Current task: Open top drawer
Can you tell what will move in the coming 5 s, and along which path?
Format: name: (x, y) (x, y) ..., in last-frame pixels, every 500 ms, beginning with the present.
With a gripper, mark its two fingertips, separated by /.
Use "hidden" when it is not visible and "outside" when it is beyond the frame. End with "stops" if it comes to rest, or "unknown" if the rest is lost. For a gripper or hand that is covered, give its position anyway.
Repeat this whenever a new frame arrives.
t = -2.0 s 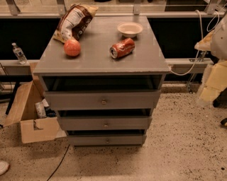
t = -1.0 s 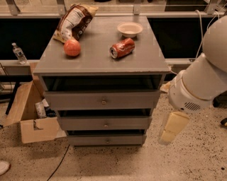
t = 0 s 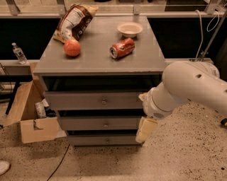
gray wooden drawer with knob: (103, 92) (103, 92) (103, 92) (103, 92) (103, 92) (103, 92) (103, 92) (103, 92) (103, 93) (102, 95) (102, 96)
robot gripper with yellow fingers: (139, 97)/(139, 141) (130, 90)/(136, 133) (126, 88)/(134, 130) (124, 88)/(133, 128) (122, 88)/(132, 123) (123, 84)/(132, 118) (127, 84)/(134, 115) (132, 84)/(138, 115) (137, 90)/(139, 110) (137, 95)/(139, 107) (138, 96)/(139, 107)

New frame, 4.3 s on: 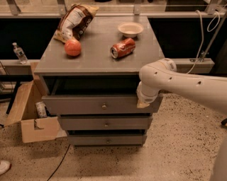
gray wooden drawer with knob: (103, 94) (102, 96) (102, 96) (102, 96) (102, 96) (102, 96) (102, 96) (102, 96) (102, 98) (102, 101) (101, 105)
robot gripper with yellow fingers: (137, 94)/(139, 107) (138, 96)/(139, 107) (138, 95)/(140, 108) (138, 94)/(140, 110) (138, 93)/(141, 112) (138, 88)/(143, 121) (136, 89)/(143, 124) (134, 93)/(141, 126) (135, 99)/(140, 122) (136, 105)/(139, 119) (137, 112)/(140, 123)

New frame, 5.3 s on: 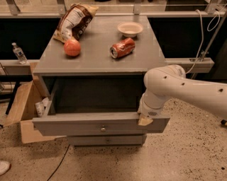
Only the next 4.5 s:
gray wooden drawer with knob: (101, 106) (101, 106) (101, 107) (101, 107) (101, 109) (101, 110) (101, 111) (100, 114) (100, 115) (100, 117)
robot gripper with yellow fingers: (138, 113)/(141, 125) (139, 114)/(141, 126) (139, 115)/(141, 127) (139, 114)/(142, 133) (139, 111)/(145, 148) (141, 116)/(145, 147) (143, 121)/(145, 147) (143, 127)/(146, 143) (144, 124)/(147, 150) (144, 121)/(149, 156)

